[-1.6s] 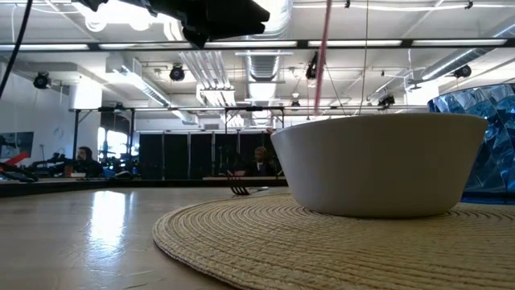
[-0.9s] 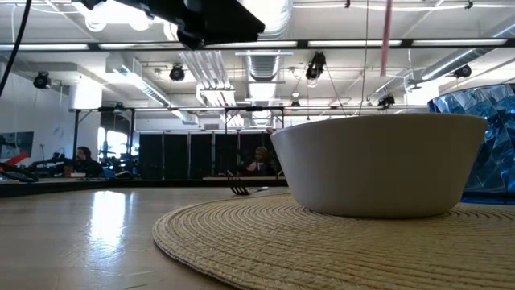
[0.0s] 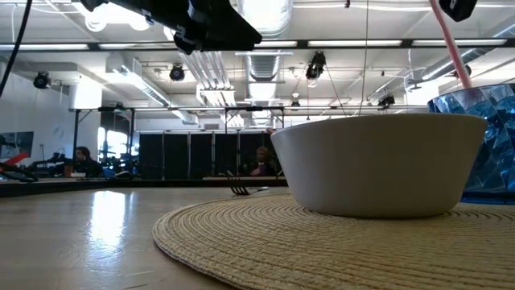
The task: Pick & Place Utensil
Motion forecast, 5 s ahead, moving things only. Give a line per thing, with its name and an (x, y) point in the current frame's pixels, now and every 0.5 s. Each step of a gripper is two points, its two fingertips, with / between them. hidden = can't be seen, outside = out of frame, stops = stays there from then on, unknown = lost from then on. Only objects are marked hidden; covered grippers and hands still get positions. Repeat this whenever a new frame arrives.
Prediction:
pink straw: (456, 58) (454, 76) (452, 94) (450, 100) (451, 99) stops
robot's left gripper: (252, 46)/(259, 40) (251, 48)/(259, 41) (250, 51)/(258, 45) (250, 53)/(258, 47) (250, 54)/(257, 48) (250, 56)/(257, 50) (243, 78)/(252, 74) (230, 109)/(241, 103) (228, 116)/(239, 110) (228, 133)/(239, 126) (234, 153)/(246, 149)
robot's right gripper: outside (408, 23)/(408, 23) (400, 50)/(400, 50) (397, 62)/(397, 62) (397, 62)/(397, 63) (398, 54)/(399, 63) (412, 30)/(411, 43) outside/(410, 8) outside outside outside

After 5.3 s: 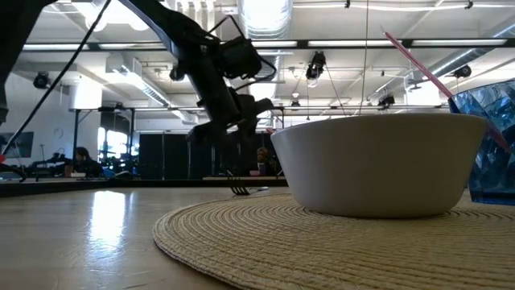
fork with teal handle: (248, 189) (248, 189) (248, 189) (243, 187) (237, 184) (232, 171) (222, 114) (199, 67) (191, 46) (202, 35) (216, 28)
robot's left gripper: (241, 164)/(254, 160) (242, 176)/(254, 173) (244, 191)/(257, 189) (238, 192)/(246, 192) (239, 193)/(240, 193) (236, 173)/(236, 173) (239, 120)/(239, 120) (215, 70)/(215, 70) (195, 15)/(195, 15) (211, 23)/(211, 22) (228, 21)/(229, 21)

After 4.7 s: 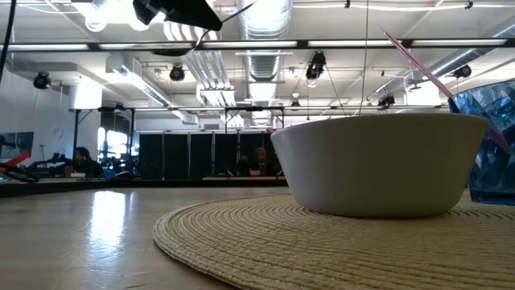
fork with teal handle: (206, 31) (222, 25) (238, 18) (249, 15) (252, 15) (252, 15) (256, 18) (258, 21) (269, 21) (289, 8) (302, 8)
robot's left gripper: (219, 26)/(219, 25) (233, 13)/(234, 13) (250, 0)/outside outside outside outside outside outside (264, 4)/(270, 1) (240, 3)/outside outside

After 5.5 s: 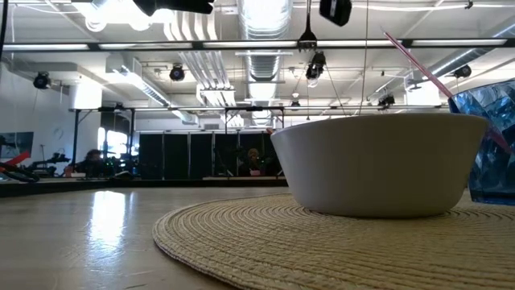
fork with teal handle: (308, 18) (319, 52) (332, 72) (335, 86) (338, 96) (342, 100) (338, 99) (335, 104) (333, 111) (330, 117) (336, 124)
robot's left gripper: (210, 8)/outside (206, 23)/(210, 15) (205, 23)/(208, 14) (200, 18)/(203, 9) stops
robot's right gripper: outside (305, 26)/(305, 26) (308, 54)/(308, 54) (312, 63)/(312, 63) (324, 75)/(324, 75) (330, 82)/(330, 82) (329, 83)/(329, 83) (316, 73)/(316, 73) (316, 88)/(316, 88) (319, 106)/(319, 106) (329, 104)/(329, 104)

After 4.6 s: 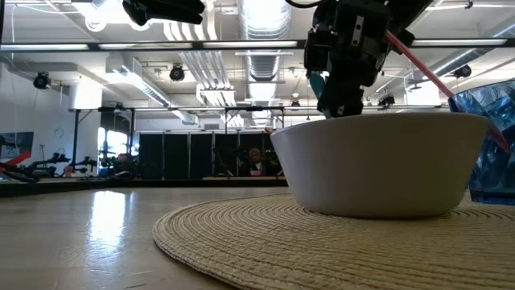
fork with teal handle: (330, 118) (338, 125) (345, 131) (348, 142) (348, 156) (348, 161) stops
white bowl: (380, 164) (384, 164) (387, 164) (391, 164) (394, 164) stops
robot's left gripper: (200, 18)/(203, 9) (200, 18)/(203, 9) (200, 18)/(203, 9) (200, 18)/(203, 9) (200, 18)/(203, 9) (200, 18)/(203, 9) (200, 19)/(202, 10) (200, 19)/(202, 10) (185, 7)/outside outside (128, 20)/(128, 20)
robot's right gripper: (322, 108)/(322, 108) (329, 104)/(329, 104) (335, 111)/(335, 112) (338, 121)/(338, 123) (343, 125)/(342, 132) (340, 116)/(339, 126) (324, 74)/(322, 86) (306, 51)/(305, 60) outside outside outside

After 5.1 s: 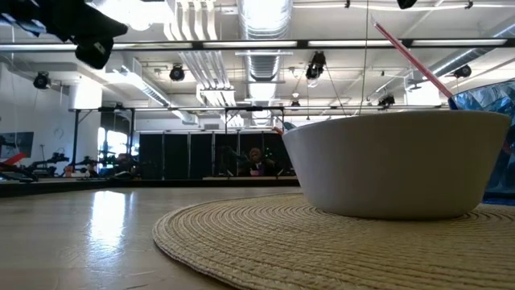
robot's left gripper: (125, 26)/(125, 26) (108, 43)/(108, 43) (107, 62)/(107, 62) (103, 60)/(103, 60) (106, 62)/(106, 62) (106, 63)/(106, 63) (106, 63)/(106, 63) (106, 63)/(106, 63) (106, 63)/(106, 63) (112, 66)/(112, 66) (112, 66)/(112, 66)
robot's right gripper: outside outside outside outside outside (405, 6)/(405, 6) (415, 28)/(415, 28) (433, 29)/(433, 29) (428, 54)/(428, 54) stops

